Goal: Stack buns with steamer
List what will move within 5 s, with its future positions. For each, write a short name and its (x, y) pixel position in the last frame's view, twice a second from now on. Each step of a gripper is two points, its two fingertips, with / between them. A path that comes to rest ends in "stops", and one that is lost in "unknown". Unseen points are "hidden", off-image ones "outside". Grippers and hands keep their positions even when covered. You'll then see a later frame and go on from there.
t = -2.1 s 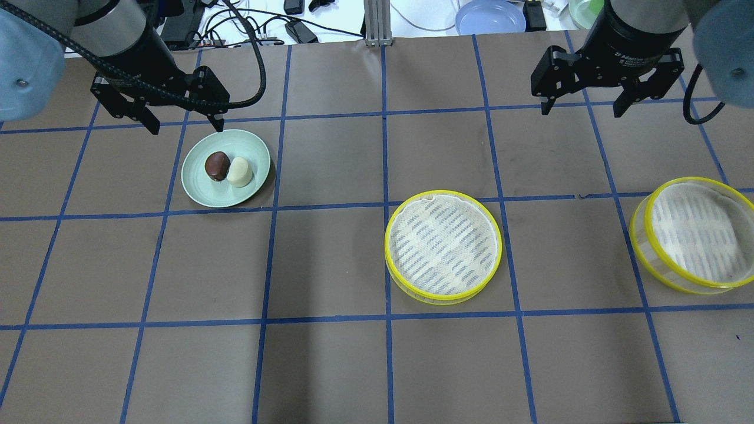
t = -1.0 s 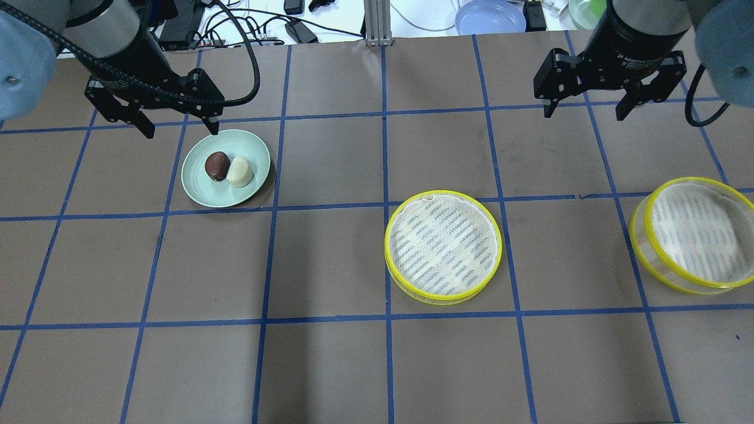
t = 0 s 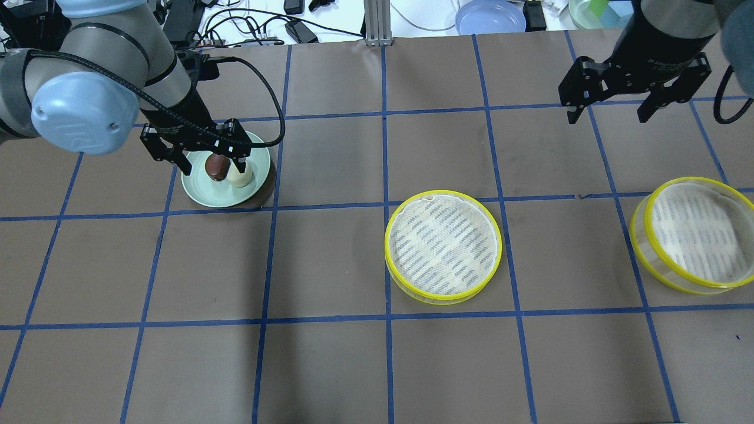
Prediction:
white bun: (240, 172) (240, 172) (240, 172) (240, 172) (242, 167) (244, 161) (255, 156) (360, 182) hidden hidden hidden
yellow-rimmed steamer tray: (695, 236) (695, 236) (695, 236) (695, 236) (699, 232) (702, 229) (709, 223) (710, 197) (686, 184) (665, 180) (649, 176)
robot's left gripper: (193, 172)/(243, 169) (215, 164)/(257, 166) (229, 171)/(260, 174) (233, 178)/(256, 181) (239, 180)/(253, 182) (240, 171)/(242, 171) (253, 160)/(255, 160) (361, 182)/(363, 181) (421, 234)/(423, 234) (419, 259)/(421, 258) (406, 258)/(429, 251)
robot's right gripper: (574, 119)/(639, 118) (660, 125)/(723, 118) (721, 152)/outside (742, 174)/outside (730, 213)/outside (741, 221)/outside outside outside (743, 170)/(747, 169) (731, 173)/(736, 173) (711, 170)/(716, 170)

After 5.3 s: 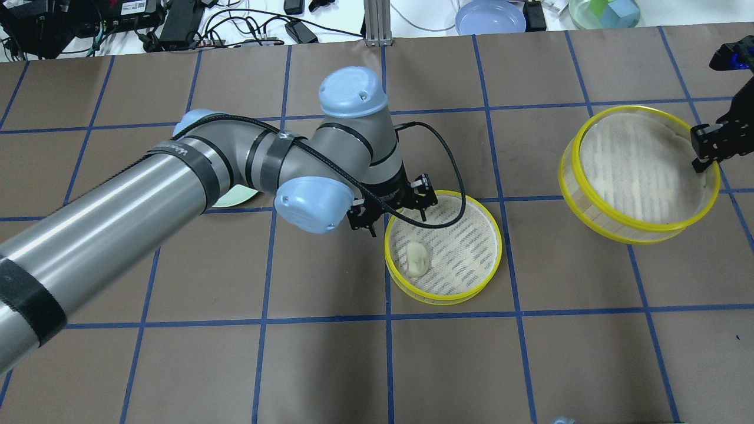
brown bun: hidden (218, 166) (218, 166) (218, 166) (218, 166) (218, 166) (218, 166) (209, 162) (205, 155) (233, 148) (314, 163)
yellow-rimmed steamer tray: (639, 174) (576, 183) (506, 199) (455, 220) (448, 232) stops
robot's left gripper: (379, 234)/(421, 221) (295, 168)/(340, 156) (210, 149)/(256, 145) (176, 148)/(220, 147) (188, 148)/(228, 149) (198, 155)/(235, 161) (207, 165)/(235, 171) (210, 162)/(221, 165) (202, 153)/(208, 154) (223, 148)/(228, 148) (311, 152)/(316, 150)
robot's right gripper: (697, 167)/(702, 167) (647, 176)/(652, 176) (560, 200)/(564, 200) (511, 217)/(515, 217) (505, 227)/(509, 227) (504, 224)/(508, 224) (501, 229)/(505, 229) (503, 231)/(507, 231) (494, 223)/(523, 220) (500, 134)/(559, 129) (505, 85)/(573, 83)

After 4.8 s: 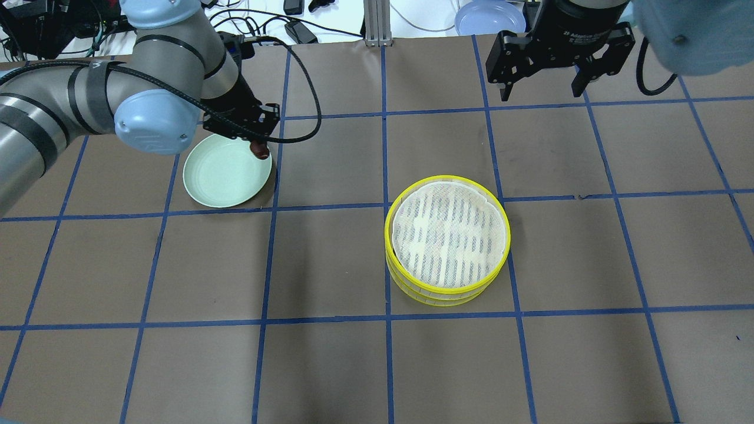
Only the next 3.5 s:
brown bun: (259, 145) (376, 183) (428, 240) (414, 246) (409, 246) stops
robot's left gripper: (262, 145)/(267, 144) (373, 180)/(379, 178) (425, 240)/(431, 238) (415, 247)/(422, 245) (388, 240)/(434, 231) (358, 203)/(408, 195) (263, 144)/(317, 142) (172, 120)/(231, 118)

